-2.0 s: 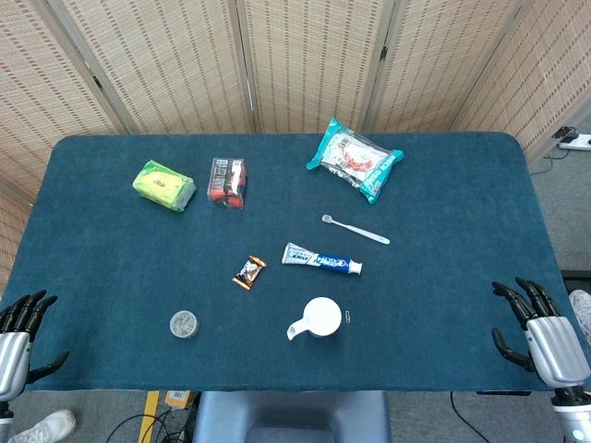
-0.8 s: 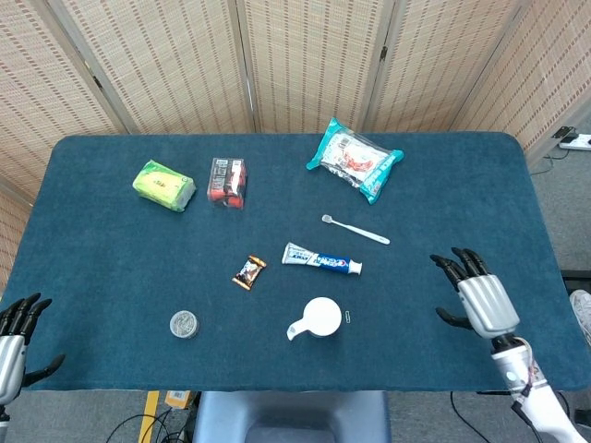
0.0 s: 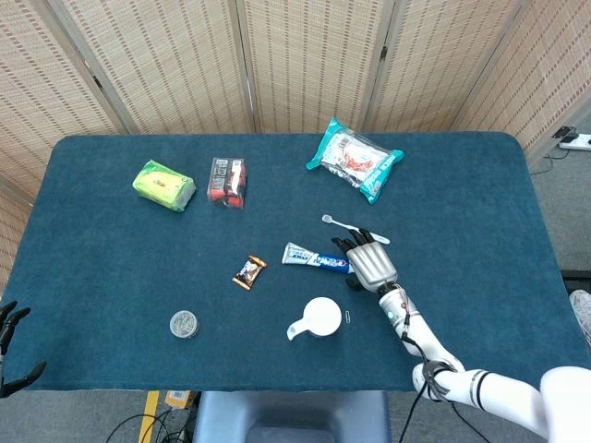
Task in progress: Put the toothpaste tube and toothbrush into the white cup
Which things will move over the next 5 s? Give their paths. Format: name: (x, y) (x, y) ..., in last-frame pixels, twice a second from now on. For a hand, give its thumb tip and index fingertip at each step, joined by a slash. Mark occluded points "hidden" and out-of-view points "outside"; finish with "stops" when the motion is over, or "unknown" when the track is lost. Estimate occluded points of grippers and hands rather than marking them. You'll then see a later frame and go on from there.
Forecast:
blue and white toothpaste tube: (320, 260) (320, 260) (340, 259) (358, 262) (367, 263) (367, 262) (365, 263) (342, 264) (320, 281) (315, 297) (318, 305)
left robot hand: (45, 363)/(30, 309) (41, 365)/(27, 316) (43, 365)/(31, 317) (47, 365)/(35, 317) stops
right robot hand: (347, 281)/(332, 240) (334, 274)/(323, 247) (353, 272)/(342, 247) (368, 274)/(353, 241) (362, 276)/(350, 246) (352, 273)/(339, 250) (349, 272)/(340, 249) (335, 276)/(328, 249) (322, 295)/(314, 264) (320, 310)/(311, 279) (322, 315)/(314, 287)

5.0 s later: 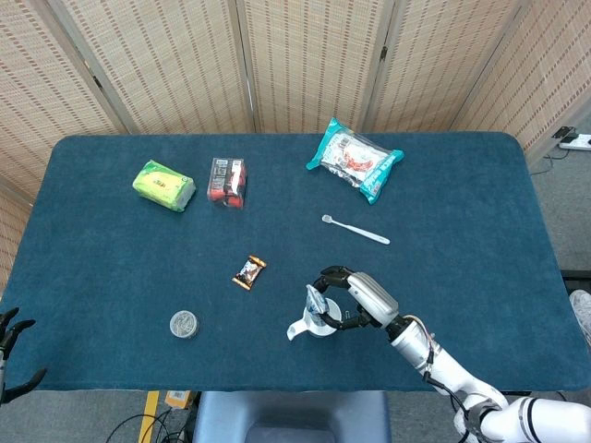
white toothbrush: (356, 230) (356, 230) (356, 230) (356, 230) (356, 230) (356, 230) (356, 230) (356, 230) (355, 245) (355, 246) (346, 243)
left robot hand: (46, 369)/(35, 321) (47, 371)/(37, 323) (47, 371)/(37, 324) (48, 370)/(38, 322) (47, 371)/(36, 323) (44, 371)/(33, 323) (41, 373)/(30, 327) stops
right robot hand: (322, 315)/(314, 287) (321, 324)/(312, 295) (321, 330)/(303, 292) (349, 284)/(337, 251) (370, 243)/(363, 219) (374, 234)/(368, 209) (372, 234)/(364, 214) (358, 234)/(351, 220) (353, 246)/(344, 231) (353, 247)/(344, 233) (344, 246)/(341, 234)

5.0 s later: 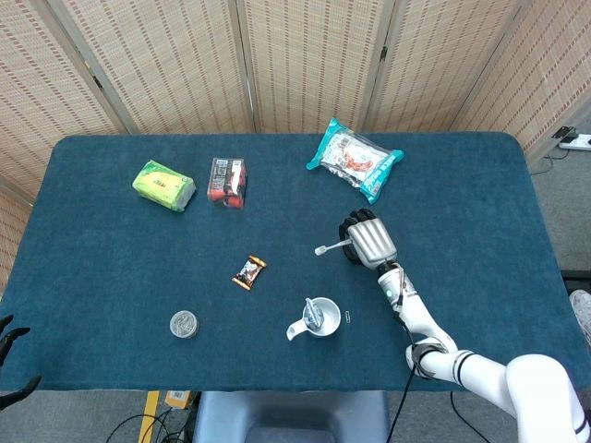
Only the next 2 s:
white toothbrush: (346, 243) (342, 264) (331, 301) (331, 308) (329, 305)
right robot hand: (344, 246)/(341, 234) (342, 268)/(338, 259) (331, 305)/(326, 293) (329, 310)/(324, 300) (334, 315)/(321, 290)

